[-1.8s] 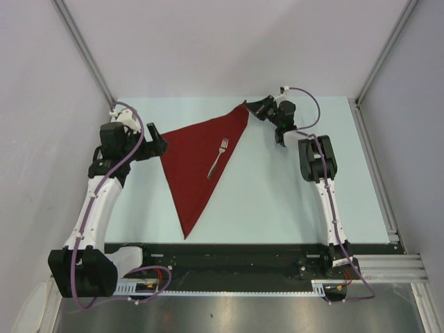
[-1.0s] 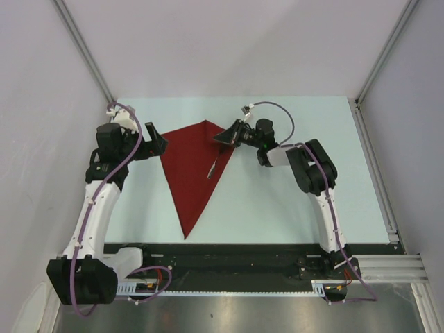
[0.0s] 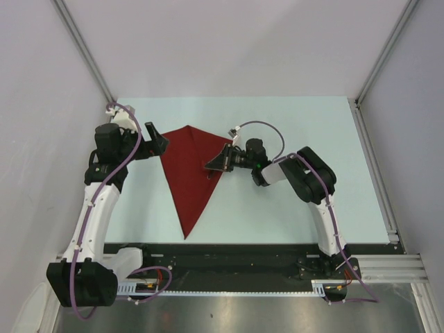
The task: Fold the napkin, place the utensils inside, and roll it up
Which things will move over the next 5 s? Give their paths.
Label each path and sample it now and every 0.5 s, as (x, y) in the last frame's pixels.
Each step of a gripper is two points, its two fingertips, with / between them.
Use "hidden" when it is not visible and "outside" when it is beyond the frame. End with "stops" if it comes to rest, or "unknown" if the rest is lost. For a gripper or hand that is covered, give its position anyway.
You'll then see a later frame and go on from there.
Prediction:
dark red cloth napkin: (194, 169) (194, 169) (194, 169) (194, 169) (194, 169) (194, 169) (194, 169) (194, 169) (194, 169) (194, 166) (195, 160)
robot's right gripper: (205, 167)/(205, 167) (204, 175)/(205, 175) (206, 177)/(210, 177) (194, 210)/(199, 202) (194, 228)/(197, 216) (192, 233)/(194, 221) (187, 238)/(188, 226) (182, 239)/(184, 227) (183, 235)/(183, 234) (184, 224)/(184, 224) (202, 157)/(202, 157)

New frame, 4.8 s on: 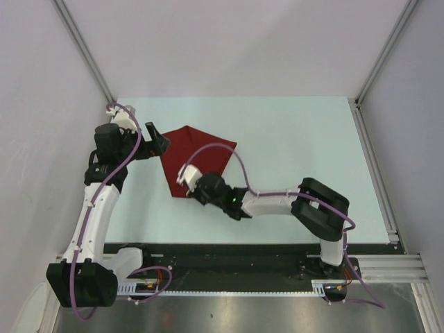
robot's right gripper: (192, 189)/(192, 189) (210, 152)/(210, 152) (222, 145)/(222, 145) (225, 146)/(225, 146) (226, 143)/(226, 143) (225, 143)/(234, 139) (232, 137)/(241, 135) (229, 146)/(236, 145) (232, 145)/(240, 144) (214, 145)/(224, 139) (222, 150)/(231, 145)

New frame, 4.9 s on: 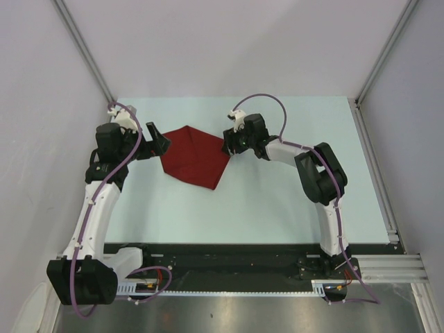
dark red cloth napkin: (196, 155) (196, 155) (196, 156) (196, 156) (196, 155) (196, 155) (196, 155) (196, 155) (196, 155) (210, 156) (233, 167)
robot's left gripper: (149, 145)/(169, 141) (149, 145)/(169, 141) (149, 145)/(169, 141) (149, 145)/(170, 141) (150, 145)/(170, 141) (149, 144)/(170, 141) (150, 144)/(170, 141) (150, 144)/(170, 141) (150, 144)/(170, 141) (150, 144)/(170, 141) (172, 152)/(191, 151)
robot's right gripper: (222, 150)/(231, 145) (222, 150)/(229, 146) (223, 151)/(226, 149) (225, 147)/(225, 147) (230, 141)/(230, 141) (229, 142)/(233, 140) (230, 140)/(237, 138) (231, 144)/(237, 143) (233, 144)/(233, 144) (245, 160)/(245, 160) (263, 189)/(263, 189)

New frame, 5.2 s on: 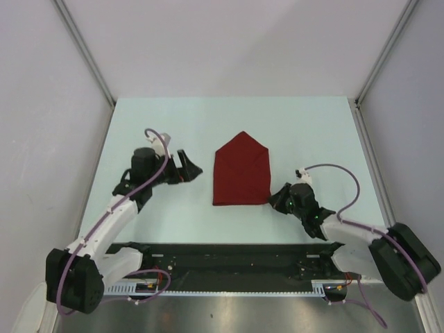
dark red cloth napkin: (241, 172) (248, 179) (248, 179) (248, 179) (248, 179) (246, 178) (244, 178) (243, 178) stops
robot's left gripper: (185, 173)/(201, 171) (207, 203)/(218, 200) (221, 206)/(228, 203) (225, 206)/(228, 204) (227, 204)/(227, 204) (220, 200)/(220, 200) (219, 201)/(219, 201) (216, 200)/(216, 200) (215, 201)/(215, 201) (195, 196)/(208, 192) (189, 194)/(204, 193)
robot's right gripper: (268, 199)/(268, 199) (275, 204)/(282, 208) (277, 201)/(287, 206) (276, 201)/(286, 204) (251, 201)/(266, 195) (216, 213)/(229, 198) (216, 210)/(228, 197) (225, 204)/(237, 194) (233, 204)/(236, 201) (229, 203)/(230, 202) (223, 200)/(223, 200)

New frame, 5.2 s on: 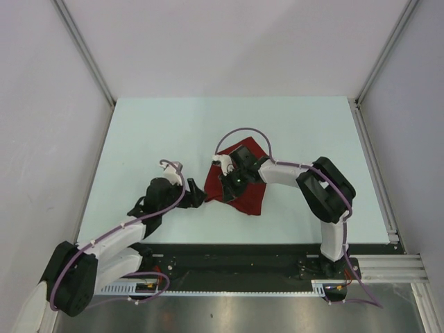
robot's left gripper: (191, 193)/(206, 194) (193, 195)/(209, 196) (197, 190)/(212, 188) (194, 186)/(210, 183) (200, 192)/(210, 191) (192, 191)/(210, 190) (200, 200)/(215, 198) (210, 205)/(223, 202) (215, 198)/(227, 194) (210, 194)/(223, 191) (206, 193)/(220, 190)

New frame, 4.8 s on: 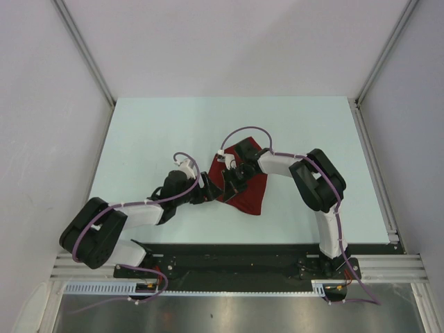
dark red cloth napkin: (239, 177) (239, 177) (239, 177) (239, 177) (239, 177) (239, 177) (239, 177) (239, 176) (236, 183) stops
robot's left gripper: (208, 194)/(222, 191) (202, 192)/(214, 189) (207, 190)/(209, 190) (208, 189)/(208, 189) (208, 189)/(208, 189) (208, 189)/(208, 189) (208, 189)/(208, 189) (201, 184)/(210, 182) (187, 186)/(202, 184) (190, 185)/(205, 187) (198, 188)/(206, 189)
robot's right gripper: (224, 201)/(224, 201) (224, 201)/(224, 201) (224, 201)/(224, 201) (222, 203)/(226, 201) (223, 206)/(232, 197) (221, 209)/(230, 196) (229, 205)/(235, 197) (232, 202)/(232, 202) (222, 208)/(222, 208) stops

